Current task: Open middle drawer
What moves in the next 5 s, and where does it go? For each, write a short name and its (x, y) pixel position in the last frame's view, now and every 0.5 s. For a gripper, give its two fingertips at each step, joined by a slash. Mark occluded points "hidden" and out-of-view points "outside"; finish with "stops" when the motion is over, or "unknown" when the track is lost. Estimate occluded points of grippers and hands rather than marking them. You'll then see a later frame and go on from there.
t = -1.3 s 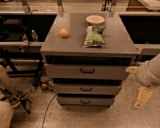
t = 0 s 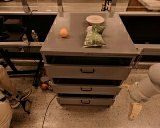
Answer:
robot gripper: (120, 87)/(130, 119) (118, 87)/(128, 118) (117, 88)/(125, 118) (115, 88)/(123, 117) (114, 88)/(121, 116) (113, 87)/(118, 113) (111, 84)/(115, 108) (110, 83)/(113, 104) (110, 83)/(110, 101) (111, 86)/(111, 95) (112, 87)/(112, 94)

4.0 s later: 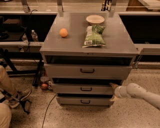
robot gripper: (110, 83)/(110, 101) (111, 86)/(111, 95) (112, 87)/(112, 94) (112, 88)/(112, 94) (112, 88)/(112, 94) (112, 88)/(112, 94) (112, 88)/(112, 94) (112, 88)/(112, 94) (112, 88)/(112, 98) (113, 85)/(115, 104) (113, 83)/(115, 107)

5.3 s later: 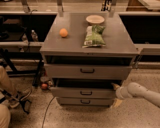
gray drawer with black handle: (86, 89) (86, 89) (87, 90) (86, 92) (86, 93) (86, 93) (86, 93) (87, 94) (86, 95) (86, 96) (87, 97)
robot gripper: (111, 83)/(114, 107) (111, 85)/(113, 106) (111, 88)/(111, 102) (113, 92)/(112, 102) (113, 95)/(112, 103) (113, 95)/(112, 103) (113, 95)/(112, 103) (114, 97)/(113, 106) (114, 99)/(114, 107) (114, 102)/(114, 110) (115, 104)/(115, 112)

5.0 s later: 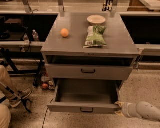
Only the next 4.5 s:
robot gripper: (115, 104)/(115, 112) (114, 104)/(115, 112) (115, 105)/(115, 114) (116, 107)/(116, 116) (116, 108)/(116, 117) (116, 108)/(116, 117) (116, 108)/(116, 117) (117, 105)/(117, 125) (122, 101)/(120, 127) (130, 98)/(125, 125)

